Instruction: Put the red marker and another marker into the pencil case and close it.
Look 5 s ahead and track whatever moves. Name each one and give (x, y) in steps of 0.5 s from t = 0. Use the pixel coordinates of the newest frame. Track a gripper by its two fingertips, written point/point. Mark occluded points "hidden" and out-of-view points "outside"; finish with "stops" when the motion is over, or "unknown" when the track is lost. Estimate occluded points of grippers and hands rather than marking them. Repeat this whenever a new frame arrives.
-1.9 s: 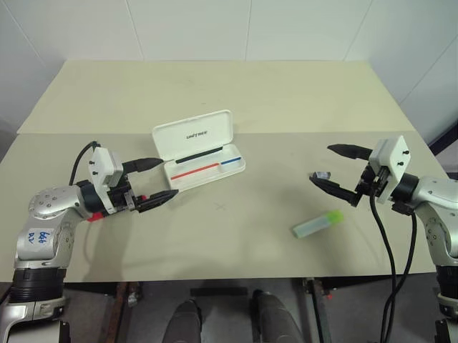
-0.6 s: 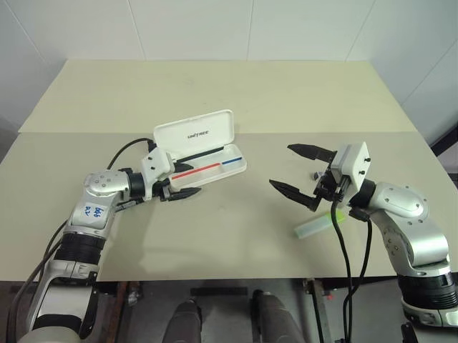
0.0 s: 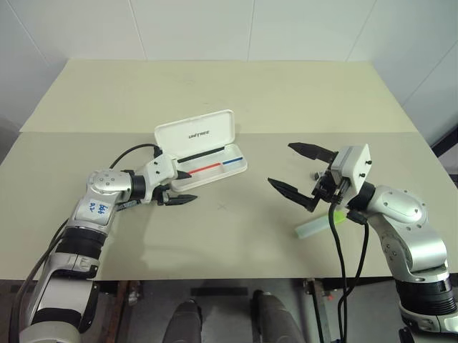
white pencil case: (200, 151) (206, 154) (217, 162) (218, 178) (214, 184) stops
red-capped black marker: (118, 207) (118, 207) (118, 207) hidden (118, 207) (118, 207) hidden (114, 196) stops
left gripper: (192, 177)/(198, 197) (199, 183)/(202, 190) (206, 192)/(208, 197) (206, 210)/(207, 214) (201, 216)/(203, 220) (203, 215)/(204, 228) (197, 206)/(198, 230) (141, 192)/(156, 216) (110, 183)/(131, 206) (115, 185)/(130, 207) (118, 189)/(125, 199)
right gripper: (288, 145)/(268, 179) (287, 143)/(266, 177) (291, 152)/(274, 188) (305, 169)/(289, 203) (308, 171)/(292, 205) (306, 169)/(290, 204) (295, 169)/(281, 203) (286, 168)/(273, 202) (283, 168)/(270, 201) (287, 167)/(273, 200) (289, 166)/(273, 200)

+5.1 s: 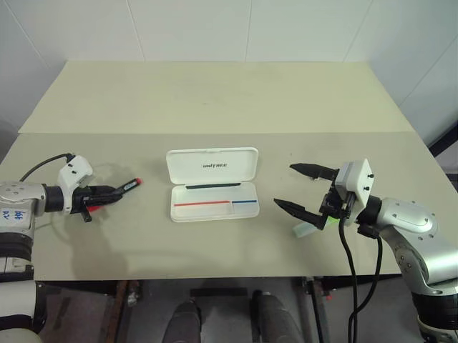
white pencil case: (213, 184) (213, 184) (213, 184) (213, 184) (213, 184) (213, 184) (213, 184) (214, 184) (214, 184) (210, 184) (204, 184)
red-capped black marker: (114, 195) (127, 204) (152, 203) (192, 204) (206, 194) (215, 194) (220, 195) (220, 195) (219, 195) (215, 196) (209, 196)
green translucent highlighter: (319, 224) (319, 224) (319, 224) (319, 224) (319, 224) (319, 224) (319, 224) (320, 224) (319, 223) (314, 221) (306, 218)
small purple-grey eraser: (321, 176) (321, 176) (321, 176) (321, 176) (321, 176) (321, 176) (321, 176) (322, 176) (321, 176) (316, 174) (306, 172)
left gripper: (118, 190)/(123, 197) (131, 199)/(135, 205) (154, 197)/(157, 207) (195, 197)/(198, 207) (210, 187)/(213, 198) (217, 184)/(219, 198) (224, 180)/(224, 203) (219, 181)/(222, 214) (208, 184)/(211, 223) (208, 181)/(211, 221) (203, 178)/(207, 218)
right gripper: (289, 166)/(273, 199) (288, 164)/(273, 199) (288, 165)/(273, 199) (288, 174)/(273, 207) (294, 176)/(278, 209) (296, 175)/(278, 209) (296, 173)/(277, 207) (310, 177)/(292, 209) (331, 188)/(319, 218) (326, 198)/(328, 229) (316, 204)/(321, 223)

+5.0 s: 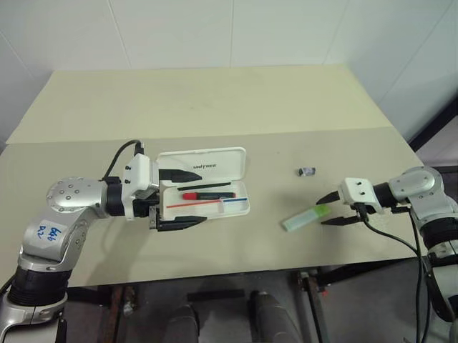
green translucent highlighter: (306, 218) (301, 214) (256, 203) (206, 204) (193, 210) stops
left gripper: (203, 178)/(207, 218) (198, 177)/(203, 217) (165, 184)/(172, 221) (151, 187)/(159, 224) (147, 188)/(155, 225) (149, 188)/(156, 224) (151, 187)/(158, 223) (153, 187)/(160, 223) (158, 185)/(165, 221) (171, 184)/(177, 220) (191, 178)/(196, 214)
right gripper: (316, 204)/(321, 223) (314, 207)/(316, 219) (272, 194)/(274, 209) (226, 195)/(225, 211) (213, 199)/(212, 216) (212, 197)/(212, 217) (211, 196)/(211, 218) (208, 188)/(210, 223) (215, 176)/(216, 209) (291, 167)/(284, 196) (313, 162)/(307, 188)

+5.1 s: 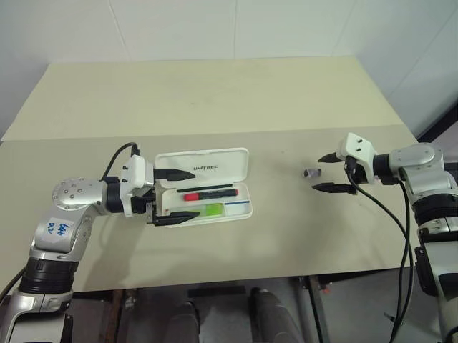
small purple-grey eraser: (312, 174) (310, 174) (305, 175) (295, 178) (264, 189) (237, 201) (236, 205) stops
left gripper: (195, 177)/(200, 213) (197, 174)/(203, 212) (198, 173)/(204, 211) (199, 173)/(205, 210) (192, 175)/(198, 212) (181, 178)/(188, 214) (180, 177)/(187, 213) (180, 175)/(187, 211) (175, 179)/(180, 207) (167, 186)/(170, 202) (159, 192)/(160, 196)
right gripper: (318, 161)/(311, 186) (313, 168)/(309, 185) (311, 175)/(310, 181) (301, 178)/(301, 183) (271, 188)/(270, 194) (244, 198)/(244, 205) (243, 202)/(244, 208) (240, 196)/(244, 212) (247, 187)/(251, 210) (262, 179)/(261, 204) (277, 171)/(271, 197)

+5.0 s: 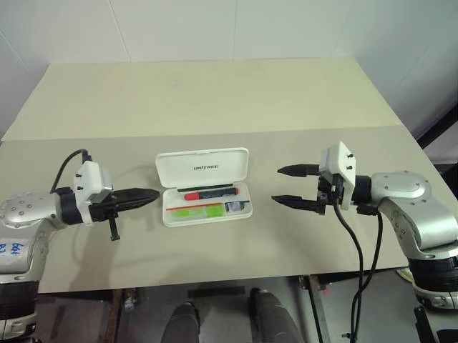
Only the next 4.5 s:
white pencil case: (204, 187) (209, 186) (210, 187) (210, 191) (213, 199) (216, 203) stops
left gripper: (159, 192)/(160, 196) (141, 173)/(142, 175) (160, 154)/(161, 157) (181, 159)/(181, 162) (193, 182)/(194, 185) (203, 199)/(204, 203) (205, 194)/(206, 197) (182, 164)/(184, 174) (169, 161)/(180, 194) (165, 160)/(177, 193)
right gripper: (277, 171)/(271, 197) (274, 161)/(268, 200) (275, 160)/(269, 199) (275, 159)/(267, 197) (276, 159)/(266, 197) (275, 157)/(264, 195) (274, 158)/(262, 196) (278, 158)/(266, 194) (294, 153)/(280, 187) (311, 154)/(296, 188)

